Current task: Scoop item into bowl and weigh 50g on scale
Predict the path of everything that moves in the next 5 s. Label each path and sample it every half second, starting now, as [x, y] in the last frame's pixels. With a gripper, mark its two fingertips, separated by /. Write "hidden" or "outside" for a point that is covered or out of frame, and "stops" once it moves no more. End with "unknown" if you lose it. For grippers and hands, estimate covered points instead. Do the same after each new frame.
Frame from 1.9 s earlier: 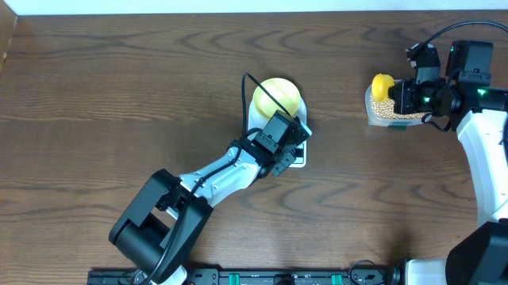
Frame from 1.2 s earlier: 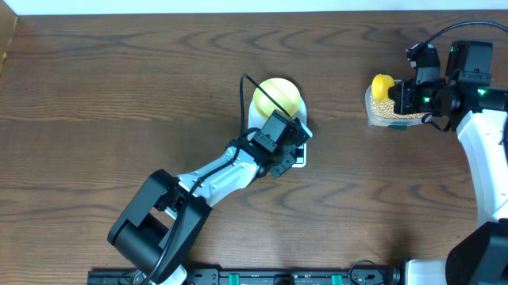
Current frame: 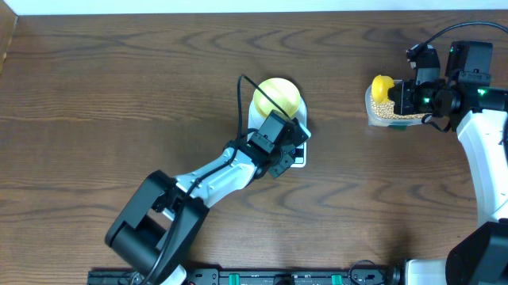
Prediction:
robot's left gripper: [282, 151]/[283, 152] [279, 141]/[280, 142] [284, 135]/[285, 136] [296, 131]/[297, 132] [276, 141]/[280, 145] [233, 134]/[258, 162] [227, 135]/[249, 164] [222, 129]/[244, 159] stops

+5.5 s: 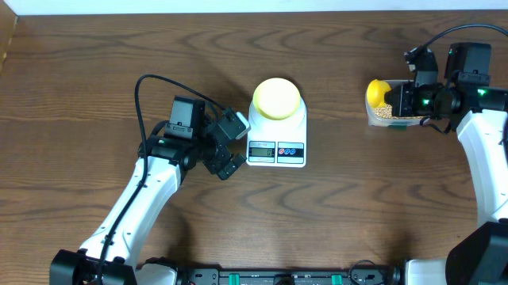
yellow scoop: [382, 94] [403, 85] [425, 75] [429, 79] [424, 88] [425, 90] [432, 94] [430, 97] [424, 95] [417, 94] [410, 95]
robot's right gripper: [385, 96]/[385, 96] [398, 81]/[398, 81] [429, 73]/[429, 73] [434, 77]/[434, 77] [424, 87]/[424, 87] [429, 90]/[429, 90] [433, 91]/[433, 91] [430, 94]/[430, 94] [420, 88]/[420, 88] [417, 92]/[417, 92] [407, 99]/[407, 99]

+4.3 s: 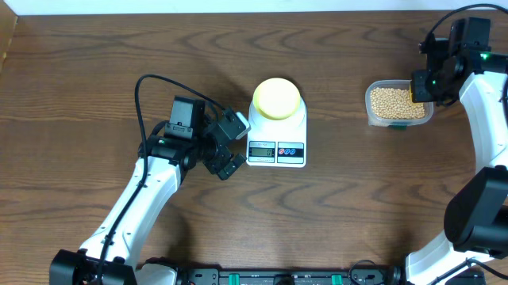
yellow scoop: [420, 93] [413, 94] [404, 97] [400, 99] [397, 99] [410, 98] [422, 97] [417, 85] [356, 74] [306, 68] [287, 79]
robot's right gripper: [419, 90]/[419, 90] [412, 97]/[412, 97] [399, 101]/[399, 101] [403, 106]/[403, 106] [394, 106]/[394, 106] [415, 109]/[415, 109] [431, 107]/[431, 107] [427, 97]/[427, 97] [369, 86]/[369, 86] [313, 74]/[313, 74] [285, 87]/[285, 87]

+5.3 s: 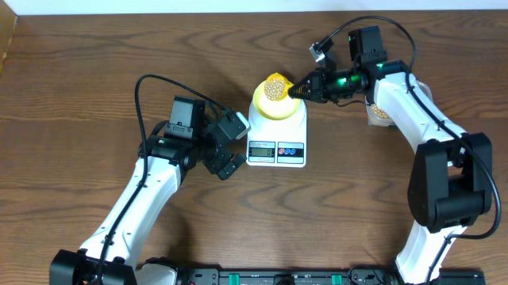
yellow scoop: [279, 88] [283, 89] [279, 89] [283, 78] [281, 68] [324, 78] [378, 92] [421, 102] [421, 99] [418, 105] [411, 103]
robot's right gripper: [289, 92]/[289, 92] [291, 91]/[291, 91] [285, 93]/[285, 93] [287, 84]/[287, 84] [283, 78]/[283, 78] [366, 72]/[366, 72] [416, 97]/[416, 97] [416, 104]/[416, 104] [417, 98]/[417, 98] [415, 105]/[415, 105] [395, 108]/[395, 108]

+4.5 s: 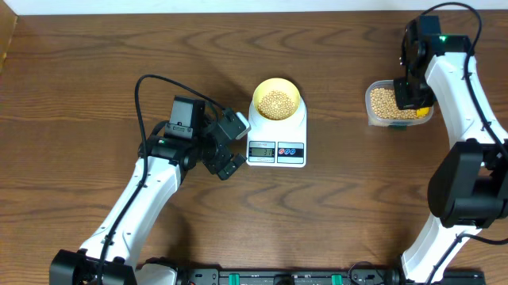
yellow scoop: [418, 105] [411, 103] [404, 101] [398, 99] [401, 99] [416, 98] [404, 86] [382, 75] [330, 70] [297, 81] [284, 93]
robot's right gripper: [415, 105]/[415, 105] [395, 108]/[395, 108] [396, 106]/[396, 106] [390, 106]/[390, 106] [406, 104]/[406, 104] [427, 107]/[427, 107] [422, 95]/[422, 95] [390, 85]/[390, 85] [336, 78]/[336, 78] [307, 90]/[307, 90] [293, 100]/[293, 100]

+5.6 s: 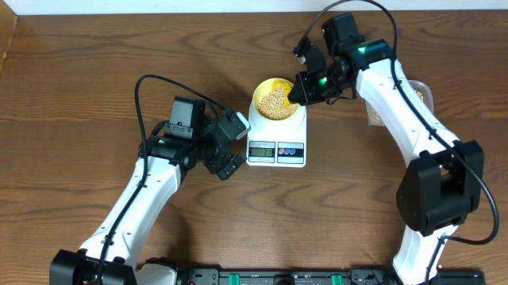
yellow scoop: [283, 94] [283, 90] [282, 89] [282, 85] [289, 70] [308, 52] [325, 45] [325, 47] [326, 50] [339, 47] [360, 47]
robot's right gripper: [289, 98]/[289, 98] [286, 94]/[286, 94] [283, 95]/[283, 95] [284, 93]/[284, 93] [289, 76]/[289, 76] [325, 52]/[325, 52] [331, 52]/[331, 52] [331, 53]/[331, 53] [332, 56]/[332, 56] [342, 53]/[342, 53] [365, 52]/[365, 52]

